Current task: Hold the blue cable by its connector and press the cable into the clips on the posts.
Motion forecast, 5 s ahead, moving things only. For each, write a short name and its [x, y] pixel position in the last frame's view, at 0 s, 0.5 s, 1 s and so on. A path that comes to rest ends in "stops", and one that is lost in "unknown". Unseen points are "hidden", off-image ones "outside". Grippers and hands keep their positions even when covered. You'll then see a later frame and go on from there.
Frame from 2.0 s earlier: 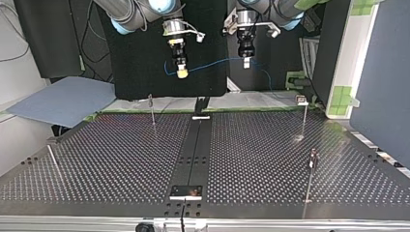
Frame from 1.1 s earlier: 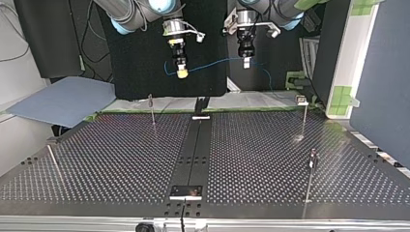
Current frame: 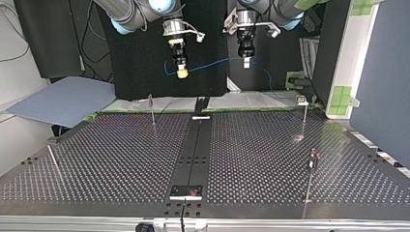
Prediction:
blue cable: [234, 60] [234, 60] [234, 60] [234, 60] [236, 59] [237, 58] [237, 57] [236, 57] [236, 64] [236, 78] [236, 89]
robot's left gripper: [247, 67] [247, 67] [247, 67] [247, 67] [247, 67] [247, 67] [248, 63] [247, 64] [253, 68] [259, 83] [269, 100]
robot's right gripper: [183, 74] [183, 74] [183, 74] [183, 74] [188, 69] [191, 63] [186, 62] [185, 62] [186, 77] [186, 95] [178, 99]

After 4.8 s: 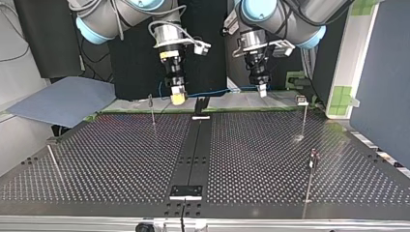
blue cable: [235, 88] [237, 89] [249, 98] [261, 107] [272, 113] [281, 115] [282, 125] [282, 134] [283, 140] [285, 147] [286, 150]
robot's left gripper: [263, 95] [278, 101] [300, 103] [317, 111] [325, 125] [341, 147] [340, 152] [336, 158] [337, 163] [337, 175] [345, 181]
robot's right gripper: [181, 99] [181, 100] [192, 108] [200, 122] [201, 135] [213, 134] [215, 139] [209, 144] [203, 147] [194, 153] [196, 158]

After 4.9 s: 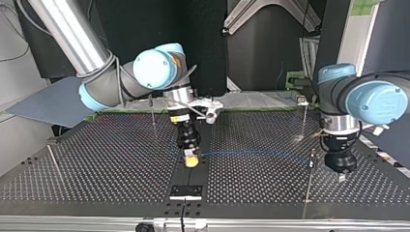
robot's left gripper: [343, 180] [344, 184] [344, 186] [340, 182] [331, 170] [330, 155] [327, 144] [317, 140] [319, 142] [319, 142] [308, 140]
robot's right gripper: [194, 157] [200, 164] [197, 174] [198, 172] [200, 170] [202, 169] stops

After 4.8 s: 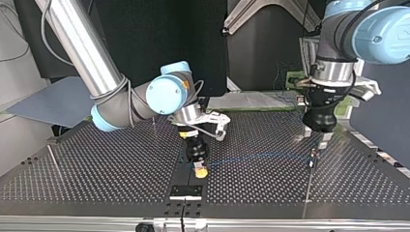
robot's left gripper: [316, 141] [298, 141] [294, 151] [289, 157] [287, 164] [285, 169] stops

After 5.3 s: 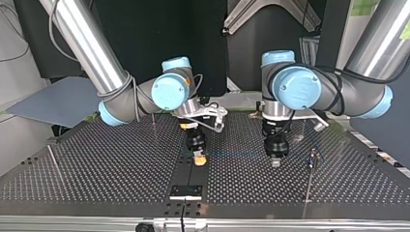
blue cable: [286, 151] [285, 149] [284, 147] [281, 143] [278, 137] [275, 132] [272, 126] [269, 120] [266, 118] [263, 119] [260, 118]
robot's left gripper: [277, 164] [273, 156] [272, 155] [256, 141] [246, 126] [240, 117] [231, 105] [219, 95] [215, 91] [211, 92] [197, 85]
robot's right gripper: [201, 156] [198, 144] [198, 143] [195, 135] [189, 127] [186, 117] [181, 109] [175, 100] [167, 89] [160, 71] [152, 54]

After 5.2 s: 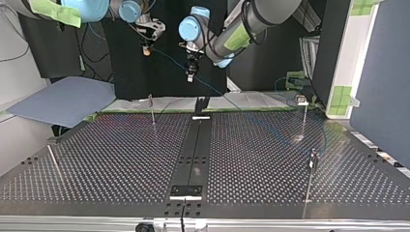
blue cable: [259, 117] [256, 116] [253, 113] [251, 111] [251, 111] [251, 112] [250, 113] [249, 115] stops
robot's left gripper: [190, 80] [183, 81] [178, 78] [174, 82] [175, 88] [177, 92] [174, 96] [172, 100] [173, 100] [172, 103] [169, 98]
robot's right gripper: [149, 50] [136, 63] [113, 81] [114, 79] [112, 85] [112, 84] [111, 90] [108, 95] stops

